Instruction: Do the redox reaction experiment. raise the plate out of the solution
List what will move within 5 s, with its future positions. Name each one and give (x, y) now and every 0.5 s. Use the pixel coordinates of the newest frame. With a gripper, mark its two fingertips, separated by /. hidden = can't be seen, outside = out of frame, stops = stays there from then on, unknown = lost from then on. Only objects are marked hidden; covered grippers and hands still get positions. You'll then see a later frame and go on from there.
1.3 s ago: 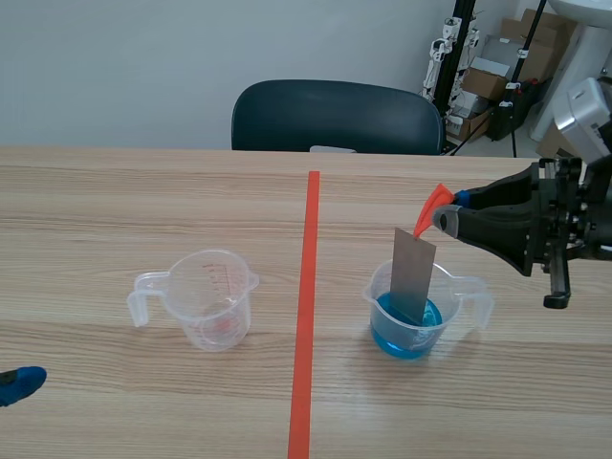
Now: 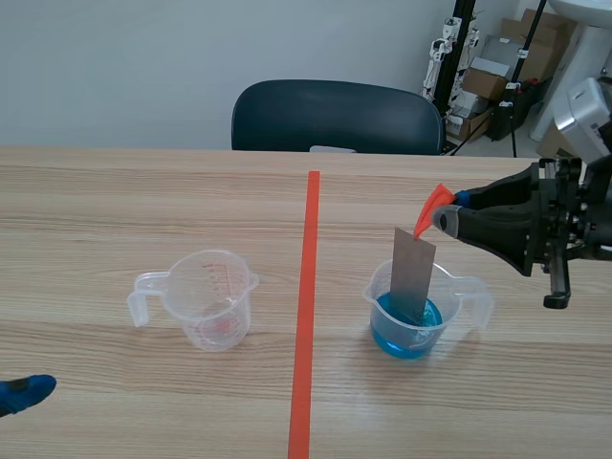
metal plate with orange strap: (410, 277) (412, 278) (420, 271) (435, 255) (453, 236) (471, 189) (474, 186) (477, 183) (478, 181) stops
robot's left gripper: (40, 391)/outside (42, 393)/outside (42, 392)/outside (43, 368)/outside (115, 289)/(161, 348) (222, 256)/(222, 256) (287, 241)/(287, 241) (315, 237)/(315, 237) (356, 228)/(356, 228) (371, 245)/(371, 245) (372, 245)/(372, 245)
robot's right gripper: (446, 210)/(446, 209) (446, 210)/(446, 209) (471, 196)/(471, 195) (490, 172)/(490, 171) (526, 136)/(526, 134) (567, 67)/(567, 66) (561, 46)/(561, 45) (556, 59)/(556, 58) (555, 67)/(555, 66) (557, 55)/(557, 54) (559, 47)/(559, 46)

